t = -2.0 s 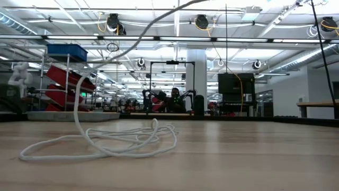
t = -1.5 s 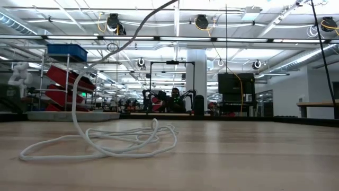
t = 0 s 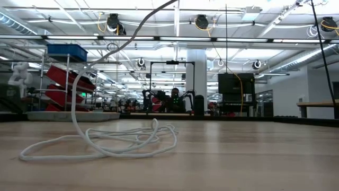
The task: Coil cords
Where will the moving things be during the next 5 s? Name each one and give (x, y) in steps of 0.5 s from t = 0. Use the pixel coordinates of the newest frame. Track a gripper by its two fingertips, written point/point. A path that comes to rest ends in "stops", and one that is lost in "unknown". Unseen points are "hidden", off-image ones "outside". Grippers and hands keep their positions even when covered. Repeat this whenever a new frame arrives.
white cord: (108, 128) (105, 128) (96, 128) (104, 127) (112, 126) (116, 126) (119, 126) (122, 126) stops

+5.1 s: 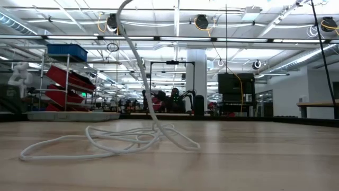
white cord: (121, 128) (117, 128) (114, 128) (110, 128) (122, 130) (135, 131) (147, 133) (148, 133) (148, 133) (148, 133) (145, 132)
black gripper: outside outside outside outside outside outside (112, 16)/(125, 19) (120, 24)/(133, 27) (128, 32)/(141, 35) (137, 39)/(150, 42) (129, 36)/(153, 40)

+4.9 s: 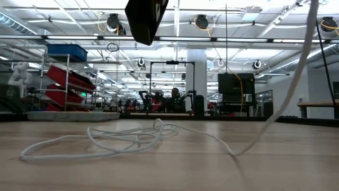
white cord: (150, 133) (127, 131) (115, 128) (107, 128) (104, 128) (104, 128) (103, 128) (101, 128) stops
black gripper: (136, 41)/(150, 45) (101, 17)/(164, 19) outside outside outside outside outside outside outside outside outside

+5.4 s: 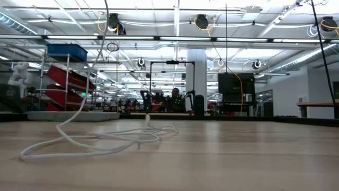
white cord: (98, 128) (96, 127) (99, 128) (105, 128) (111, 129) (117, 129) stops

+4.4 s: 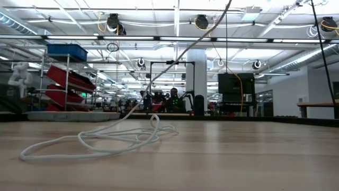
white cord: (119, 127) (119, 127) (119, 127) (116, 127) (104, 127) (95, 125) (90, 125) (91, 124) (94, 123) (97, 124) (100, 124)

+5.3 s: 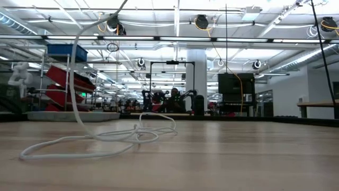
white cord: (102, 125) (102, 125) (101, 126) (90, 128) (90, 127) (95, 128) (101, 129) (106, 128) (111, 127) stops

